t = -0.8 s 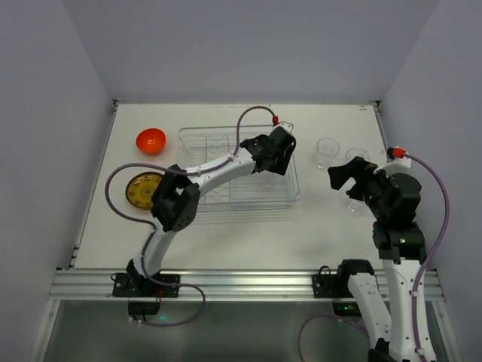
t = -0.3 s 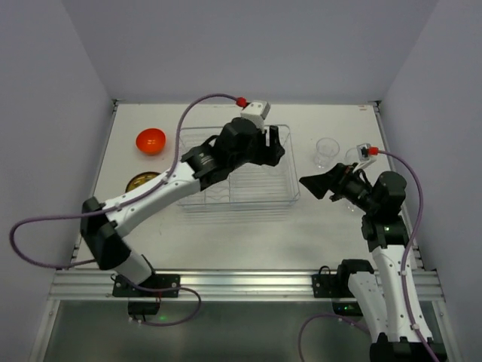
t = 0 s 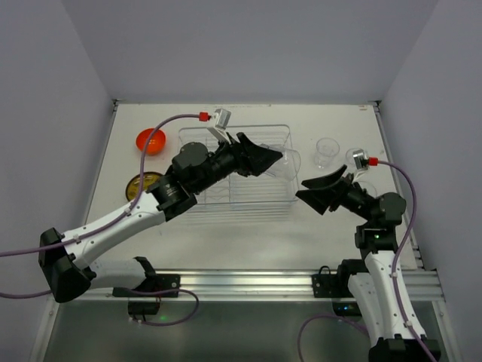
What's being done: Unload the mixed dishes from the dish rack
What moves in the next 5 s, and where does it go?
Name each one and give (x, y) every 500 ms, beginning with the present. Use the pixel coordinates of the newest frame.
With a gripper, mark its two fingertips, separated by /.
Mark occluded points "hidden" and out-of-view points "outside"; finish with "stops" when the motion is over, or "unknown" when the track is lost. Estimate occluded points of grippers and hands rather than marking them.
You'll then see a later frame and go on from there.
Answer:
clear drinking glass: (281, 161) (291, 170) (298, 174) (320, 161) (333, 169) (328, 186) stops
robot's left gripper: (268, 151)/(281, 153) (284, 163)/(292, 161) (290, 164)/(297, 161) (229, 153)/(250, 145) (172, 185)/(201, 184) (168, 191)/(197, 194) (153, 187)/(183, 185) (120, 183)/(150, 173) (114, 180)/(145, 172) (106, 184)/(138, 176) (110, 183)/(142, 177)
robot's right gripper: (298, 192)/(302, 183) (302, 196)/(301, 184) (299, 185)/(299, 185) (320, 166)/(321, 166) (328, 174)/(328, 174) (316, 186)/(316, 186) (308, 180)/(328, 181) (359, 174)/(390, 178) (344, 193)/(374, 197) (347, 191)/(378, 196) (354, 197)/(386, 200)

